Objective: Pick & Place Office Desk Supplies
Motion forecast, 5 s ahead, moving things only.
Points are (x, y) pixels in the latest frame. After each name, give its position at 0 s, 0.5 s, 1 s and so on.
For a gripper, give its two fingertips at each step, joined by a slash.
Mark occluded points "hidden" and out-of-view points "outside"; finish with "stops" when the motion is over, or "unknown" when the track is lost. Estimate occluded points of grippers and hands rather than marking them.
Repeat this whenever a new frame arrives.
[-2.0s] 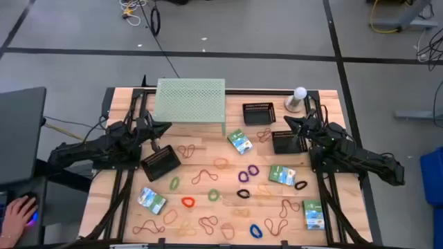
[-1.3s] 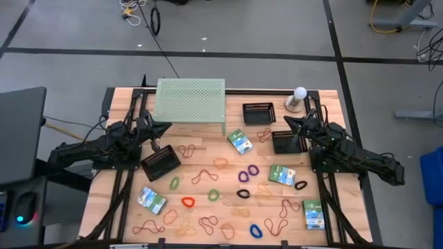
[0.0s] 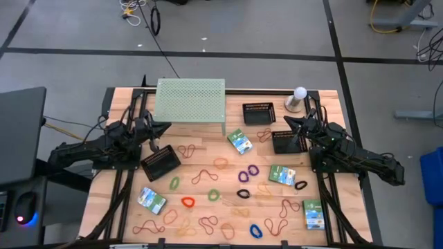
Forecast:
robot's right gripper: (284, 117)/(284, 117) (286, 115)/(286, 114) (285, 114)/(285, 114) (273, 121)/(273, 121) (274, 118)/(277, 117) (274, 116)/(279, 116) (273, 115)/(279, 114) (272, 115)/(279, 114) (270, 114)/(278, 113) stops

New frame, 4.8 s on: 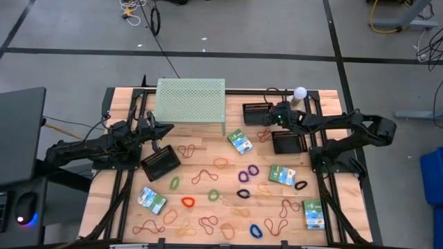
black plastic basket: (259, 113) (258, 114) (257, 115) (256, 115) (255, 115) (254, 112) (251, 102) (230, 100) (211, 104) stops
robot's right gripper: (269, 115)/(275, 114) (270, 114)/(274, 114) (271, 114)/(273, 114) (272, 114)/(273, 114) (271, 113)/(272, 113) (270, 108)/(271, 108) (268, 98)/(269, 98) (246, 84)/(247, 84) (218, 88)/(218, 87) (216, 86)/(216, 85) (219, 84)/(221, 77)

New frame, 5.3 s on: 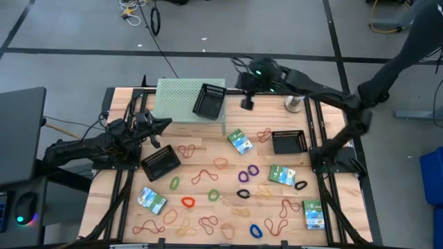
black plastic basket: (209, 101) (209, 101) (209, 101) (209, 101) (209, 101) (208, 100) (202, 99) (189, 97) (170, 94) (164, 94) (165, 95)
robot's left gripper: (172, 120)/(172, 120) (178, 114)/(178, 114) (196, 110)/(197, 111) (204, 110)/(206, 117) (208, 109)/(208, 118) (207, 111)/(207, 115) (207, 111)/(207, 112) (185, 103)/(185, 104) (168, 106)/(168, 107) (168, 107)/(168, 108) (166, 108)/(166, 111)
robot's right gripper: (237, 88)/(237, 88) (252, 118)/(252, 118) (256, 135)/(256, 134) stops

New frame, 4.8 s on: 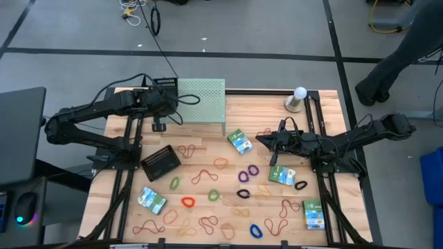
black plastic basket: (161, 163) (161, 163) (161, 163) (161, 163) (161, 163) (161, 163) (161, 164) (167, 168) (182, 165) (196, 162) (203, 160)
robot's left gripper: (168, 108)/(168, 108) (166, 107)/(166, 112) (169, 101)/(171, 105) (178, 151)/(178, 152) (183, 169)/(184, 170) (169, 168)/(173, 175) (168, 173)/(171, 179) (174, 173)/(175, 174) (201, 166)/(202, 166) (202, 160)/(206, 164) (200, 170)/(198, 179)

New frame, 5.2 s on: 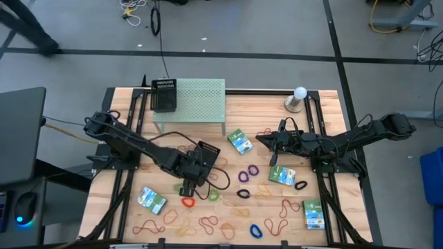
black plastic basket: (203, 159) (203, 158) (207, 139) (210, 119) (201, 107) (192, 102) (191, 98) stops
robot's left gripper: (199, 172)/(198, 181) (199, 174)/(199, 177) (214, 175)/(214, 176) (212, 137)/(212, 137) (203, 122)/(203, 122) (196, 117)/(196, 117) (196, 114)/(196, 114) (192, 110)/(192, 111) (192, 109)/(193, 111) (191, 106)/(192, 111) (170, 93)/(173, 97)

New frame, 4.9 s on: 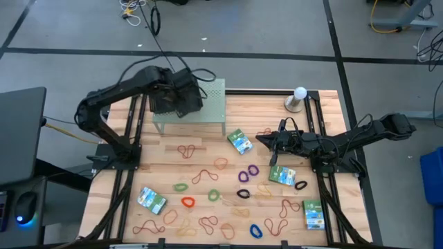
robot's left gripper: (176, 95)/(179, 100) (168, 92)/(168, 92) (175, 90)/(175, 91) (173, 88)/(174, 89) (195, 107)/(195, 107) (209, 131)/(209, 131) (212, 136)/(212, 136) (212, 136)/(212, 136) (212, 136)/(212, 136) (210, 129)/(210, 129) (210, 129)/(210, 129)
robot's right gripper: (256, 137)/(256, 136) (256, 137)/(256, 137) (256, 137)/(256, 136) (256, 137)/(256, 136) (255, 138)/(256, 137) (254, 144)/(254, 143) (280, 155)/(281, 152) (287, 159)/(289, 154) (282, 159)/(284, 155) (273, 145)/(279, 142) (272, 146)/(275, 144)

